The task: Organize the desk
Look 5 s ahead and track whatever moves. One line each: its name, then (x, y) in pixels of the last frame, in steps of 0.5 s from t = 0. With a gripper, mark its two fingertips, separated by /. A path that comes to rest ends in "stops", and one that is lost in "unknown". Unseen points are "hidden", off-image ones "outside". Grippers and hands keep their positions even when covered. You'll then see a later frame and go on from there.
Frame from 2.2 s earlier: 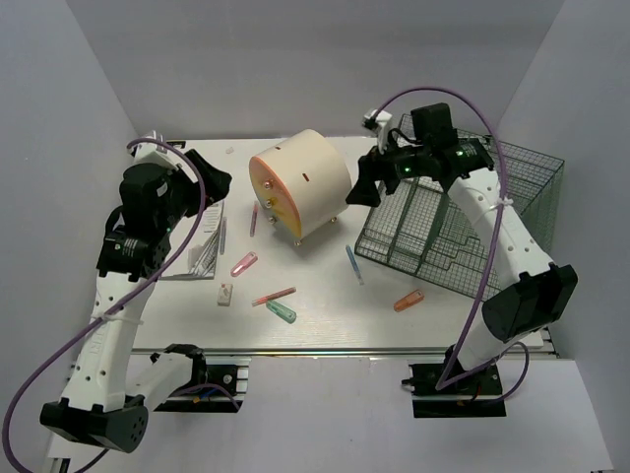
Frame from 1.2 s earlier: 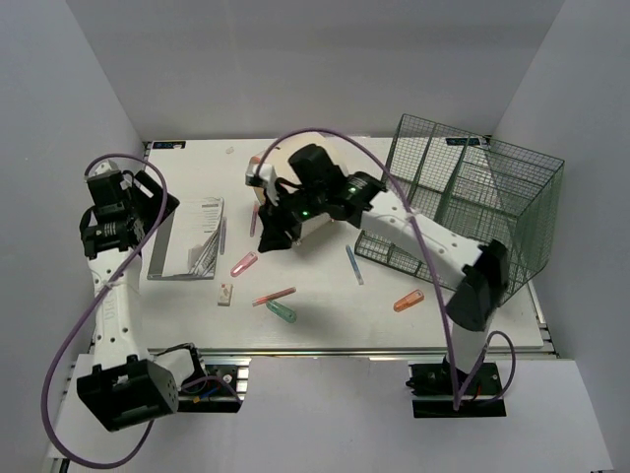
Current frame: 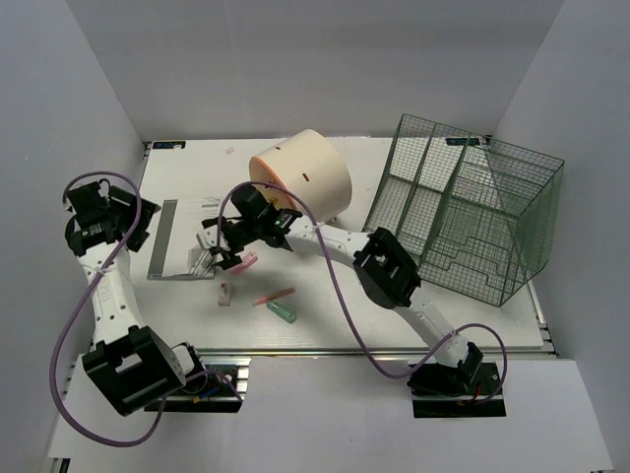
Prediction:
white booklet with grey spine: (187, 238) (187, 238) (187, 238) (187, 238) (185, 238) (185, 237) (191, 236) (199, 235) (208, 235) (210, 234) (211, 231)
grey-purple pen: hidden hidden hidden (222, 236) (222, 236) (222, 236) (230, 236) (242, 236) (256, 234) stops
robot's left gripper: (147, 230)/(157, 207) (146, 233)/(156, 209) (145, 236)/(155, 212) (145, 239)/(155, 214) (145, 239)/(155, 214) (146, 240)/(156, 215) (148, 240)/(159, 214) (142, 237)/(156, 211) (162, 250)/(173, 228) (179, 259)/(187, 237) (181, 263)/(186, 241)
robot's right gripper: (210, 265)/(199, 240) (203, 258)/(195, 232) (199, 265)/(190, 240) (197, 270)/(189, 249) (196, 267)/(191, 253) (200, 261)/(199, 257) (205, 257)/(205, 257) (201, 229)/(201, 229) (200, 222)/(200, 222) (199, 219)/(199, 219) (200, 212)/(200, 212)

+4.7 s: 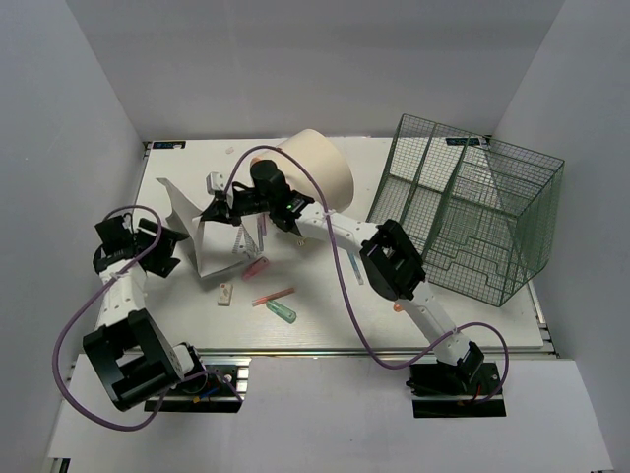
white booklet with grey spine: (211, 234) (212, 229) (214, 227) (216, 230) (219, 234) (224, 237) (226, 240) (220, 238) (207, 229) (196, 219) (185, 202)
robot's left gripper: (178, 258)/(186, 236) (182, 263)/(186, 240) (185, 249)/(187, 227) (192, 245)/(192, 225) (195, 240)/(193, 221) (198, 234)/(196, 224) (199, 232)/(199, 230) (193, 230)/(194, 228) (182, 220)/(183, 218) (175, 208)/(177, 207) (166, 189)/(168, 188)
robot's right gripper: (200, 217)/(200, 217) (200, 210)/(200, 210) (202, 205)/(202, 205) (203, 207)/(203, 207) (204, 211)/(204, 211) (206, 215)/(206, 214) (211, 223)/(210, 214) (220, 229)/(219, 218) (228, 230)/(225, 214) (229, 233)/(229, 233) (230, 213)/(226, 193)

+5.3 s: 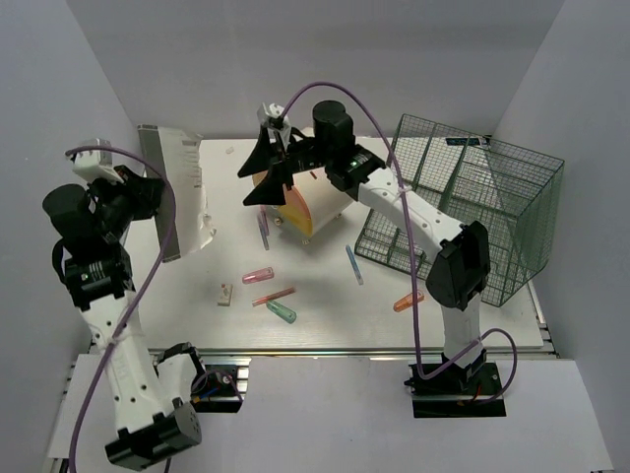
white booklet with grey spine: (178, 192) (198, 219) (205, 225) (206, 227) (214, 215) (240, 179) (266, 144) (313, 126) (376, 121) (412, 134) (432, 153)
robot's left gripper: (159, 178)/(162, 178) (189, 200)/(192, 202) (195, 202)/(198, 204) (198, 205)/(202, 207) (202, 208)/(206, 210) (177, 188)/(198, 201) (134, 175)/(178, 185) (103, 183)/(147, 179) (116, 202)/(156, 196) (126, 203)/(163, 198) (133, 202)/(168, 198)
robot's right gripper: (241, 201)/(237, 176) (255, 167)/(246, 121) (249, 193)/(234, 150) (236, 194)/(225, 167) (242, 202)/(240, 199) (257, 169)/(256, 166) (305, 126)/(305, 123) (352, 124)/(353, 122) (405, 124)/(408, 124) (433, 140)/(436, 140) (447, 158)/(449, 159)

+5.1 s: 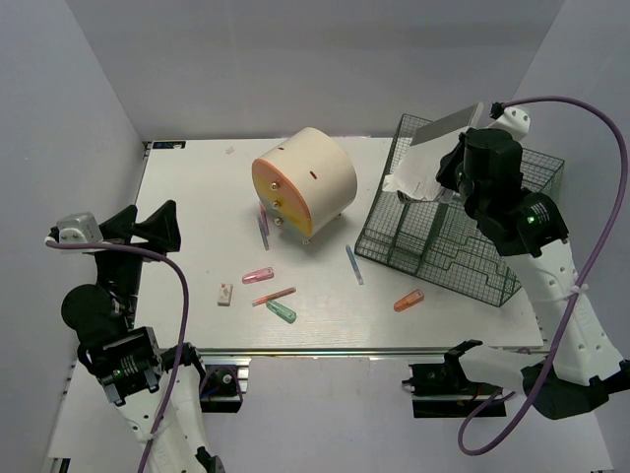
white booklet with grey spine: (435, 156) (421, 163) (410, 173) (402, 179) stops
robot's left gripper: (133, 202)/(168, 198) (134, 201)/(169, 197) (137, 200)/(171, 196) (138, 201)/(172, 197) (142, 198)/(171, 195) (178, 203)/(185, 201) (194, 211)/(203, 204) (225, 191)/(234, 183) (255, 197)/(264, 185) (268, 188)/(274, 177) (271, 189)/(276, 179)
robot's right gripper: (446, 159)/(449, 160) (432, 162)/(435, 163) (423, 166)/(426, 167) (408, 168)/(416, 171) (392, 133)/(426, 141) (343, 158)/(344, 158) (327, 183)/(340, 164) (341, 166)/(350, 156) (348, 162)/(350, 160) (355, 159)/(356, 158) (359, 158)/(359, 157)

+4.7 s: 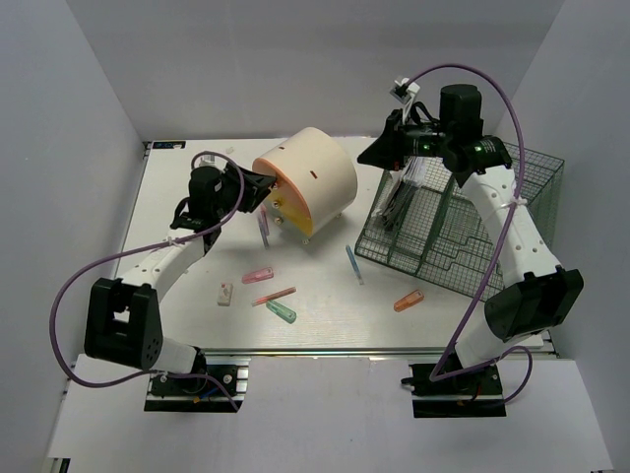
robot's left gripper: (270, 189)/(275, 179) (273, 187)/(276, 179) (272, 186)/(274, 181) (261, 196)/(262, 191) (256, 206)/(261, 190) (240, 209)/(247, 190) (210, 240)/(228, 215) (189, 269)/(210, 243) (211, 295)/(221, 289) (217, 296)/(234, 290) (219, 295)/(235, 290)
robot's right gripper: (357, 158)/(358, 157) (359, 158)/(360, 157) (358, 158)/(359, 157) (358, 160)/(359, 158) (355, 164)/(361, 157) (355, 181)/(357, 172) (341, 268)/(339, 262) (311, 320)/(308, 305) (293, 310)/(292, 298) (297, 287)/(297, 269) (307, 274)/(307, 256)

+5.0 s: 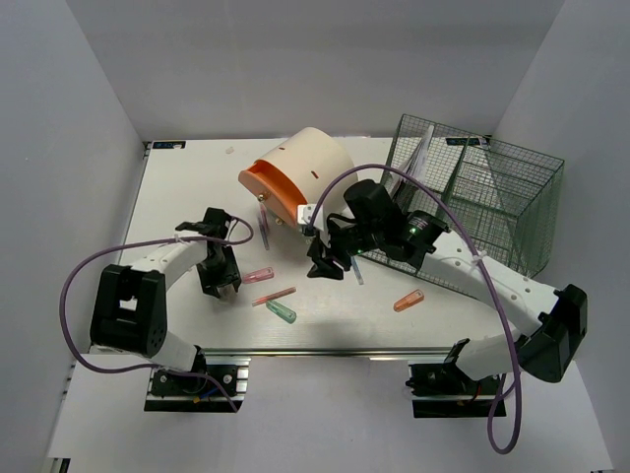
small white eraser: (224, 295) (226, 292) (227, 292) (232, 274) (249, 198) (264, 161) (269, 160) hidden hidden hidden hidden
robot's left gripper: (219, 295)/(235, 290) (216, 291)/(233, 286) (219, 294)/(234, 290) (226, 285)/(235, 282) (246, 190)/(254, 185) (260, 158)/(266, 153) (265, 157)/(271, 152) (266, 166)/(275, 160) (268, 150)/(270, 149) (229, 169)/(235, 165) (202, 227)/(219, 212)
robot's right gripper: (307, 274)/(307, 256) (312, 273)/(313, 254) (312, 271)/(313, 253) (314, 265)/(315, 254) (317, 252)/(317, 252) (319, 253)/(319, 253) (319, 253)/(319, 252) (319, 254)/(319, 252) (319, 254)/(319, 253) (284, 235)/(284, 235) (270, 217)/(270, 217)

